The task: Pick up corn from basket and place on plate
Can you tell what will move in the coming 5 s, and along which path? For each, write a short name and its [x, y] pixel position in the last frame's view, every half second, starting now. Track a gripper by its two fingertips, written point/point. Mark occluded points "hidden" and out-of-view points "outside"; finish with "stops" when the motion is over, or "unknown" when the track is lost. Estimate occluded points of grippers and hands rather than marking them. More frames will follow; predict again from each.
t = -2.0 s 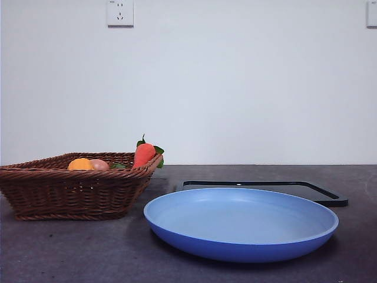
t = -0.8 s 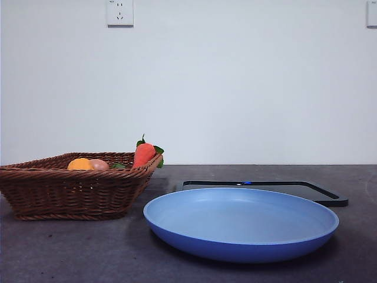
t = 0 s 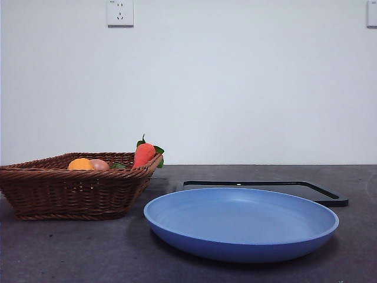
blue plate: [242, 224] [242, 224] [242, 224] [242, 224] [239, 225] [240, 198] [277, 94] [275, 84] [274, 80] [238, 112] [207, 123]
orange-yellow corn cob: [80, 172] [80, 172] [80, 172] [80, 172] [80, 172] [80, 172] [80, 172] [80, 172] [77, 173] [122, 46] [192, 101]
left gripper: outside outside outside outside outside outside [22, 94]/[66, 78] [50, 157]/[91, 153] [61, 183]/[92, 182] [108, 54]/[145, 47] [181, 108]/[219, 99]
right gripper: outside outside [365, 58]/[375, 77] [311, 148]/[335, 163] [286, 211]/[294, 213] [293, 171]/[299, 174] [326, 76]/[332, 79] [325, 68]/[330, 71] [324, 65]/[329, 68] [290, 106]/[295, 109] [263, 123]/[267, 126]

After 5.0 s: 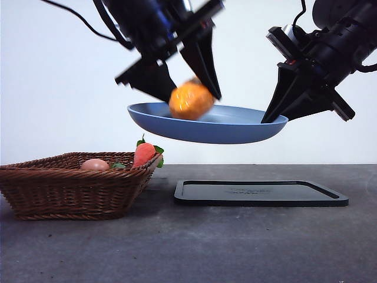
blue plate: [207, 123] [207, 127] [210, 125] [245, 139] [252, 173] [252, 181] stops
orange-yellow corn cob: [191, 100] [200, 111] [222, 110] [268, 128] [265, 166] [266, 176] stops
left gripper: [181, 107]/[219, 98] [187, 121]/[226, 110] [188, 88]/[223, 66] [166, 5]/[201, 1] outside outside outside outside outside [111, 24]/[153, 0] [113, 22]/[155, 0]
right gripper: [263, 123]/[267, 126] [263, 124]/[268, 127] [268, 123]/[272, 126] [304, 136]/[308, 139] [299, 170]/[303, 173] [296, 177]/[305, 188] [297, 142]/[318, 155] [310, 53]/[333, 68] outside [336, 0]/[365, 8] [328, 0]/[357, 6]

